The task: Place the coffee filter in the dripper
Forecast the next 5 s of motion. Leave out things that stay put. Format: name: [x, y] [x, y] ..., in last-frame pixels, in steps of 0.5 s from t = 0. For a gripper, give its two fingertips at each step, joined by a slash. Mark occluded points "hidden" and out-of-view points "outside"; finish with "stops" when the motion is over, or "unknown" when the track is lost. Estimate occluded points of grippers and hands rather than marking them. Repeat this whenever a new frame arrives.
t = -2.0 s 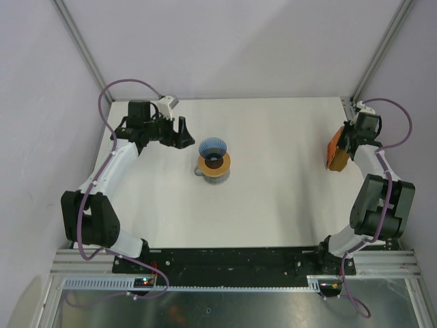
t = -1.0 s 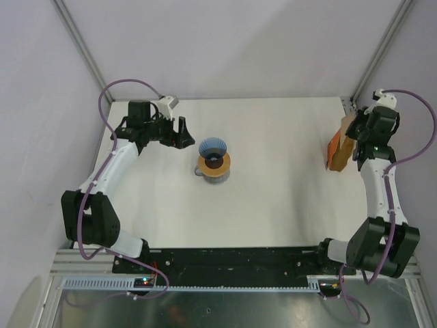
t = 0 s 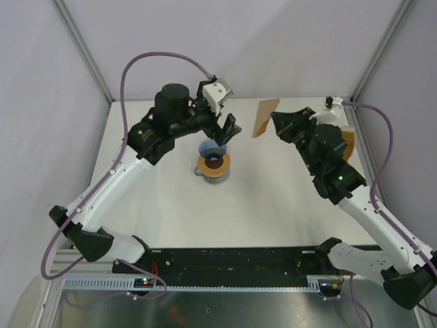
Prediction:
brown paper coffee filter: [264, 117] [263, 112] [261, 101] [254, 95] [244, 111] [241, 113] [242, 111] [239, 88] [231, 113] [219, 131] [213, 141]
robot's left gripper: [224, 107]/[240, 128] [238, 107]/[252, 127] [240, 104]/[251, 119] [244, 108]/[244, 108] [237, 113]/[237, 113] [232, 113]/[232, 113] [232, 116]/[232, 116] [212, 110]/[227, 117] [172, 101]/[197, 110] [178, 106]/[203, 115] [189, 131]/[208, 135]
robot's right gripper: [274, 112]/[274, 112] [269, 110]/[269, 110] [267, 108]/[267, 108] [263, 110]/[263, 110] [249, 115]/[265, 121] [237, 127]/[253, 130] [251, 114]/[252, 114] [246, 90]/[246, 90] [238, 111]/[238, 111] [225, 129]/[225, 129] [216, 138]/[216, 138]

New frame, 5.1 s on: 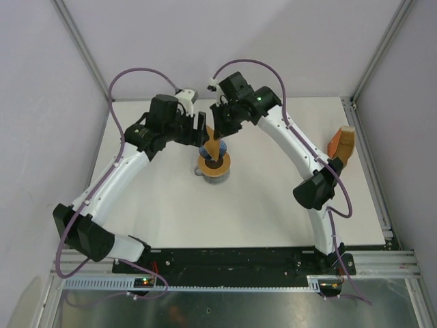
robot's left gripper: [190, 132]/[208, 137] [194, 138]/[205, 142] [189, 141]/[199, 144] [189, 143]/[199, 146] [190, 144]/[200, 147] [191, 143]/[201, 146] [188, 136]/[202, 141] [189, 137]/[202, 141] [189, 138]/[202, 142] [187, 137]/[200, 141] [183, 134]/[196, 139]
robot's right gripper: [216, 138]/[216, 138] [219, 141]/[219, 141] [224, 140]/[224, 140] [224, 143]/[224, 143] [223, 145]/[229, 143] [223, 146]/[230, 144] [220, 137]/[229, 133] [218, 131]/[225, 128] [209, 132]/[209, 132] [212, 147]/[212, 147] [214, 153]/[214, 153]

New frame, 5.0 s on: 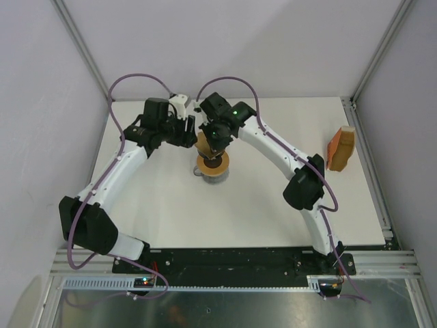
robot's left gripper: [183, 135]/[196, 139] [186, 140]/[198, 143] [179, 135]/[195, 140] [180, 139]/[194, 144] [184, 148]/[197, 151] [182, 146]/[195, 149] [181, 137]/[195, 141] [185, 142]/[197, 145] stops
robot's right gripper: [213, 152]/[213, 152] [210, 156]/[210, 156] [213, 160]/[213, 160] [213, 161]/[213, 161] [212, 161]/[212, 161] [210, 154]/[210, 154] [211, 156]/[211, 156] [211, 157]/[211, 157] [209, 151]/[209, 151] [210, 150]/[210, 150] [215, 139]/[215, 139]

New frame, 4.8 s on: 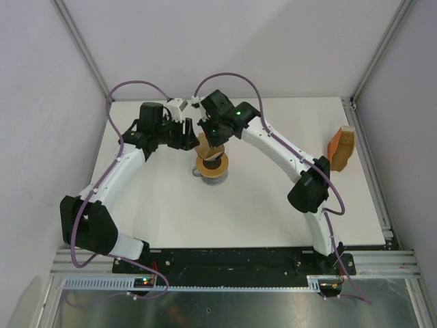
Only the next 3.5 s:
robot's left gripper: [187, 139]/[199, 142] [186, 143]/[198, 145] [186, 143]/[198, 146] [185, 136]/[199, 140] [178, 132]/[194, 136] [143, 127]/[165, 129] [135, 145]/[157, 144] [139, 149]/[160, 149]
robot's right gripper: [212, 145]/[212, 145] [219, 148]/[219, 148] [219, 149]/[219, 149] [213, 135]/[213, 135] [224, 134]/[228, 132] [292, 124]/[315, 128] [304, 141]/[327, 144] [305, 140]/[328, 142]

